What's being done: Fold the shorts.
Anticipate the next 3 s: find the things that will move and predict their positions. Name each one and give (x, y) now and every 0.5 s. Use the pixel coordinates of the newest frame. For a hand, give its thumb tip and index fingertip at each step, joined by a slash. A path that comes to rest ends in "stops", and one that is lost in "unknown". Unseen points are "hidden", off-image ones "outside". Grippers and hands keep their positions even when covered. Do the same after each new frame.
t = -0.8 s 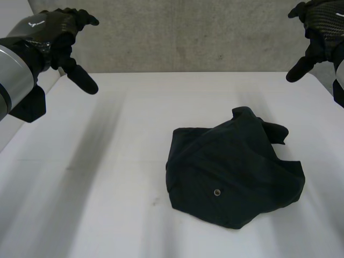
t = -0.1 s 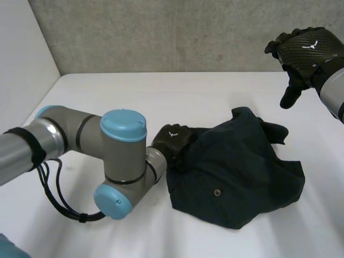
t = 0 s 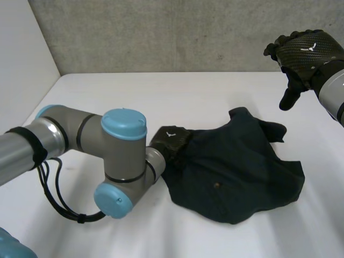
dark green shorts: (230, 167) (95, 118) (157, 142) (164, 145) (170, 136) (174, 112) (177, 92)
left robot hand: (178, 167)/(191, 138) (47, 61)/(48, 42) (192, 131)/(205, 93) (136, 138)/(146, 96) (104, 131)/(112, 91) (107, 103)/(119, 73) (110, 81)/(125, 58)
right robot hand: (283, 108)/(265, 54) (277, 115)/(259, 64) (279, 114)/(261, 63) (246, 121)/(223, 72) (230, 112)/(206, 71) (241, 82)/(220, 54) (249, 58)/(231, 41)

